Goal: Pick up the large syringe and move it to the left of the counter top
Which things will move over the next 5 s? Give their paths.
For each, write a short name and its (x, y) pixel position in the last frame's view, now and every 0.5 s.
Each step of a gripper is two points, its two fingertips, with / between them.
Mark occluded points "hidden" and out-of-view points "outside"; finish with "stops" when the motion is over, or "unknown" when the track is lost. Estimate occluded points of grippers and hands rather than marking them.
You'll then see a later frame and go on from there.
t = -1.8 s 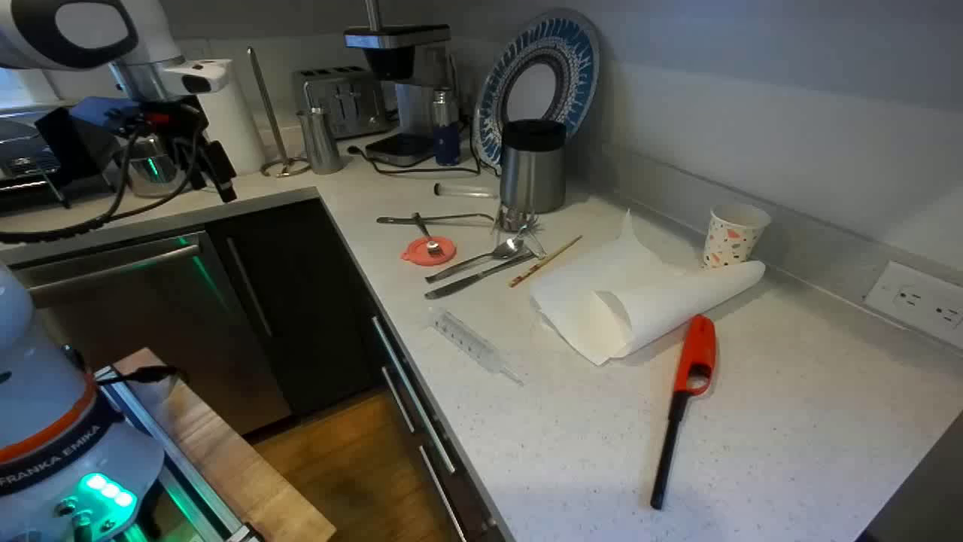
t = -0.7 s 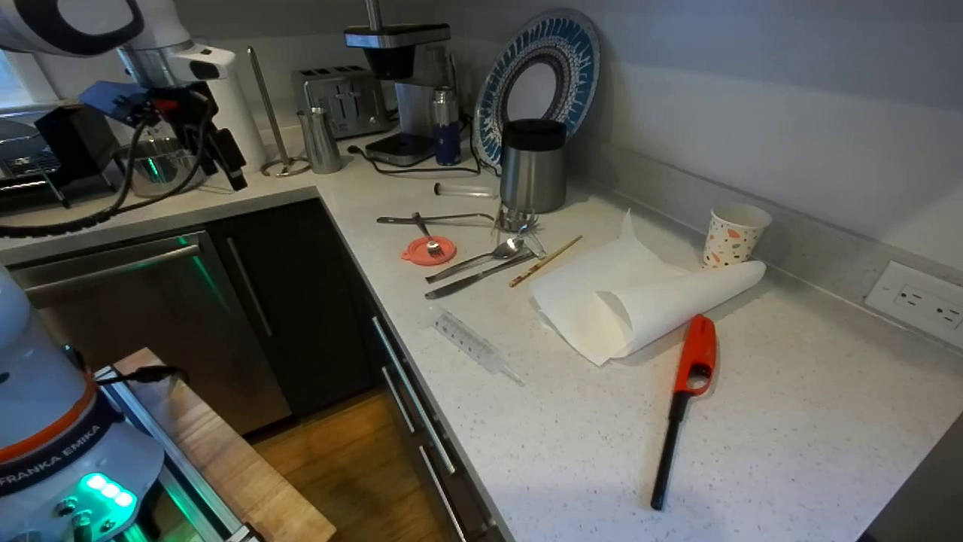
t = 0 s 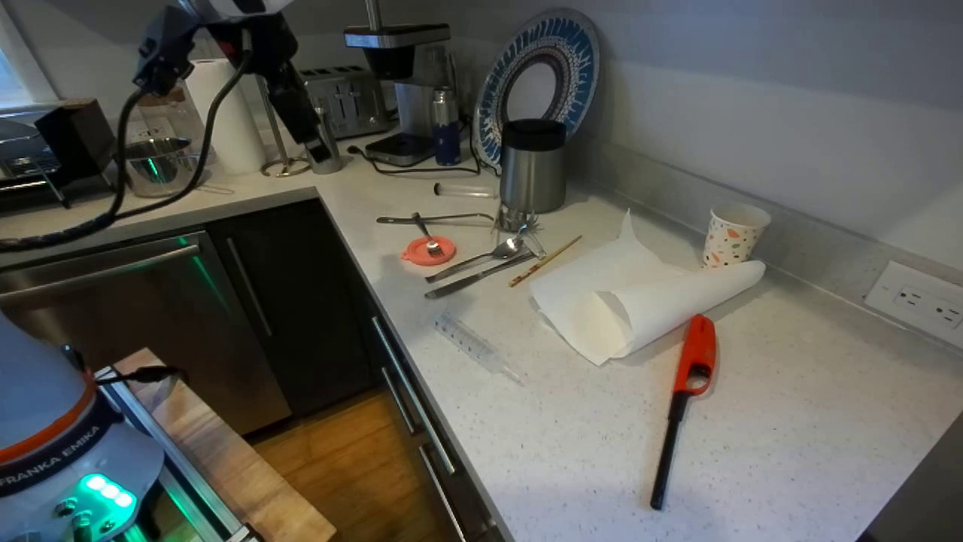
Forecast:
large clear plastic syringe: (472, 345) (472, 345) (472, 345) (472, 345) (472, 345) (472, 345) (472, 345) (472, 345) (473, 343) (471, 317) (456, 227)
gripper: (327, 161)/(317, 130) (355, 221)/(360, 183) (357, 219)/(371, 180) (382, 239)/(414, 197) (416, 262)/(455, 218) (428, 303)/(471, 263) (437, 336)/(482, 298) (443, 353)/(488, 318) (460, 353)/(486, 330) (468, 342)/(481, 330) (464, 236)/(468, 226)

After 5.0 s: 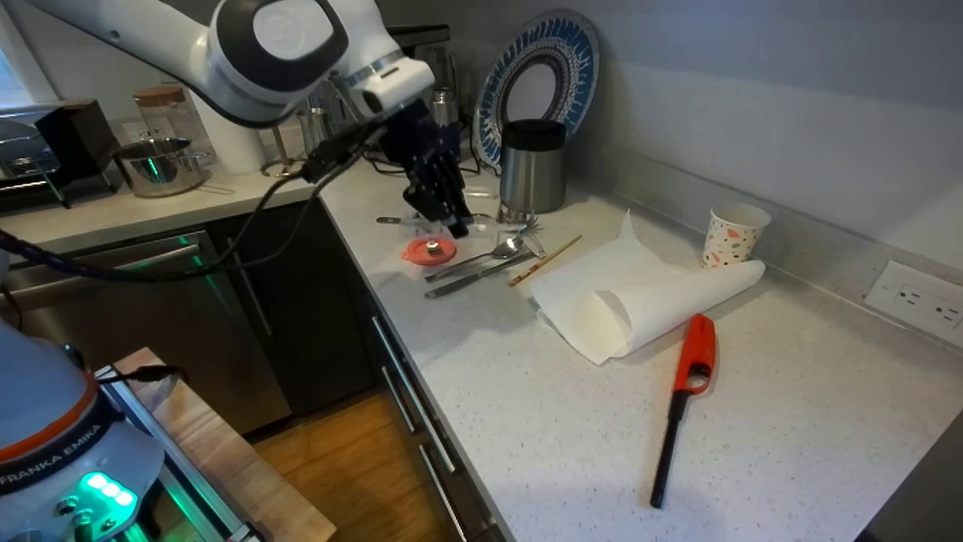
large clear plastic syringe: (456, 227) (423, 197) (423, 197) (390, 179) (369, 163) (374, 160) (385, 161) (400, 160) (393, 163) (417, 161) (436, 176)
gripper: (464, 236)/(468, 226) (435, 202)/(435, 194) (435, 203)/(435, 195) (410, 180)/(406, 175) (377, 164)/(369, 162) (392, 155)/(380, 156) (405, 162)/(392, 166) (408, 156)/(395, 162) (399, 158)/(386, 162) (407, 154)/(396, 159) (443, 177)/(432, 184)

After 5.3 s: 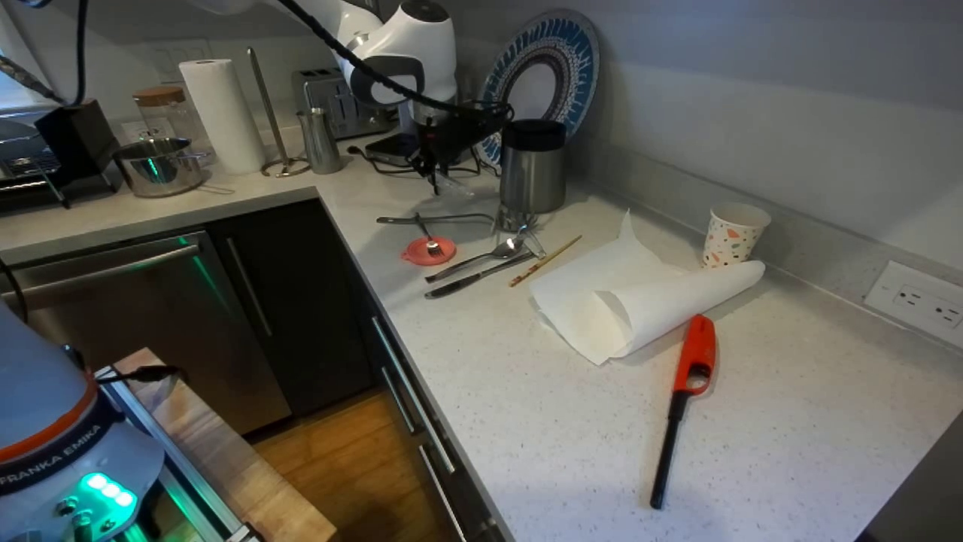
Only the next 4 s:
gripper: (443, 177)/(433, 183) (439, 181)/(430, 188) (444, 186)/(438, 194) (447, 191)/(442, 200) (445, 184)/(439, 202) (437, 155)/(425, 183) (432, 135)/(406, 158) (446, 128)/(408, 143) (439, 153)/(395, 157)

